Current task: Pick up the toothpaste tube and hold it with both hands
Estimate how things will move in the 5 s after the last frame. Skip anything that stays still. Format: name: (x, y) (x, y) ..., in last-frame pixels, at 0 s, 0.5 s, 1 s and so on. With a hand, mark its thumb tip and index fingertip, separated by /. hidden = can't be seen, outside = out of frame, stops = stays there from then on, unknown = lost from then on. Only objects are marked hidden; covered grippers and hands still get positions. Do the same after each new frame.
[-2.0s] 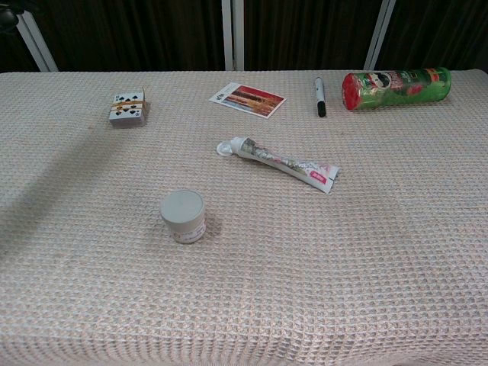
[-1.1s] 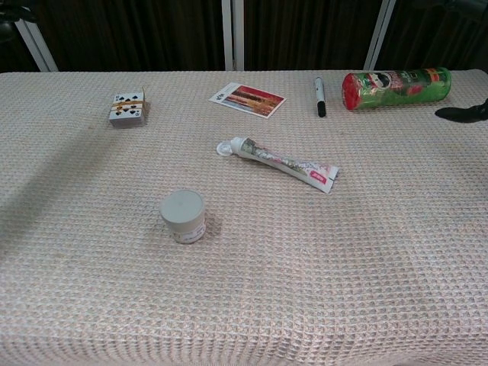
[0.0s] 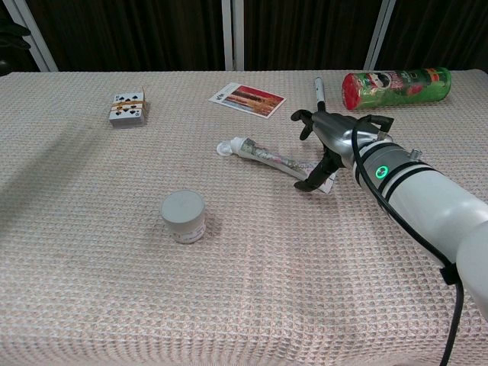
toothpaste tube: (279, 162) (278, 156) (278, 153) (278, 153) (278, 152) (278, 152) (277, 151) (278, 145) (283, 120) (282, 90) (261, 95)
left robot hand: (9, 68)/(30, 32) (12, 71)/(32, 33) (15, 73)/(34, 34) (16, 75)/(33, 35) (13, 77)/(31, 36) (15, 80)/(32, 39) (16, 83)/(33, 42) (15, 81)/(33, 40) (16, 77)/(34, 36) (31, 61)/(56, 28) (70, 19)/(125, 11)
right robot hand: (296, 185)/(292, 117) (298, 174)/(293, 116) (297, 168)/(289, 127) (293, 165)/(288, 136) (289, 162)/(287, 140) (288, 161)/(286, 143) (284, 160)/(284, 145) (283, 155)/(283, 139) (289, 130)/(289, 113) (290, 105)/(292, 84) (271, 115)/(276, 95)

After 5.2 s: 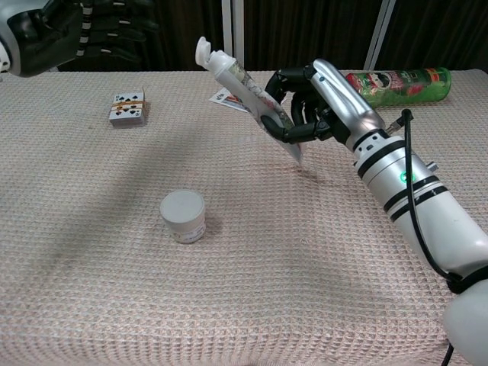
toothpaste tube: (252, 97) (217, 84) (221, 87) (215, 91) (214, 96) (214, 101) (215, 103) (215, 106) (216, 108) (217, 110) (218, 112)
left robot hand: (85, 2)/(152, 4) (156, 0)/(210, 0) (172, 0)/(217, 0) (195, 0)/(234, 8) (220, 0)/(246, 12) (231, 17)/(246, 12) (239, 45)/(249, 27) (241, 58)/(251, 34) (243, 70)/(254, 41) (246, 78)/(255, 51) (246, 79)/(252, 57)
right robot hand: (263, 119)/(269, 99) (230, 107)/(236, 85) (232, 108)/(239, 88) (224, 112)/(230, 93) (220, 115)/(228, 96) (217, 116)/(226, 97) (218, 118)/(227, 99) (217, 121)/(227, 102) (217, 122)/(228, 103) (216, 120)/(229, 102) (213, 117)/(227, 99)

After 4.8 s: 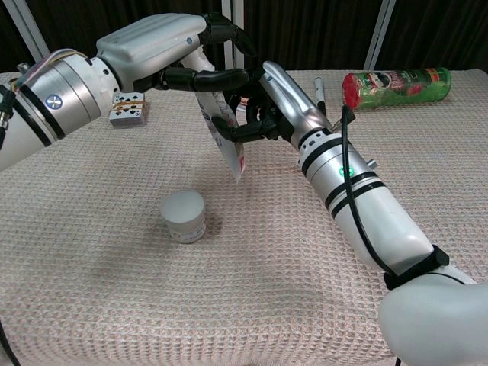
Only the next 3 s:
toothpaste tube: (216, 110) (222, 115) (237, 110) (272, 126) (311, 156) (321, 176) (320, 181)
left robot hand: (247, 77)/(255, 55) (244, 81)/(247, 61) (230, 24)/(240, 16) outside outside outside outside
right robot hand: (213, 119)/(227, 101) (213, 114)/(227, 96) (230, 111)/(240, 96) (263, 129)/(268, 115) (311, 154)/(295, 117) (336, 162)/(297, 89) outside

